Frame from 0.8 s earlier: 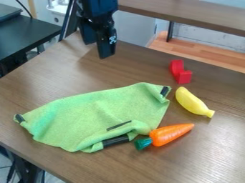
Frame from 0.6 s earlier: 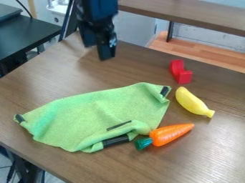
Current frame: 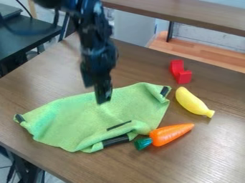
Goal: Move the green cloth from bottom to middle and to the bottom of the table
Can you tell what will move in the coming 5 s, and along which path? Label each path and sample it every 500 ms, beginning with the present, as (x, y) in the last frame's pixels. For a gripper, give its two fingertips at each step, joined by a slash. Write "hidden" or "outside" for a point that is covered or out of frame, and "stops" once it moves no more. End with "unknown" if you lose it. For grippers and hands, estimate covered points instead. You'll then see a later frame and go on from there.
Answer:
green cloth: (98, 117) (98, 117) (98, 116) (98, 113) (99, 100) (104, 83) (101, 88) (95, 102) (91, 115) (96, 104) (100, 94)
black robot gripper: (103, 102)/(91, 85) (104, 109)/(92, 92) (105, 109)/(92, 94) (106, 99)/(92, 86) (107, 85)/(93, 73) (109, 71)/(95, 59) (106, 75)/(91, 64) (99, 87)/(85, 76) (94, 97)/(82, 83) (99, 86)/(86, 73) (105, 75)/(91, 63)

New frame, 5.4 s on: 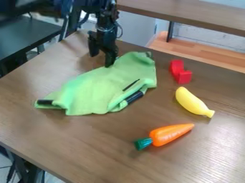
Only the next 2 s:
green cloth: (104, 86) (105, 86) (98, 98) (89, 113) (84, 121)
black robot gripper: (109, 66)/(94, 55) (108, 67)/(92, 59) (101, 80)/(87, 70) (94, 94)/(82, 82) (93, 97)/(82, 82)

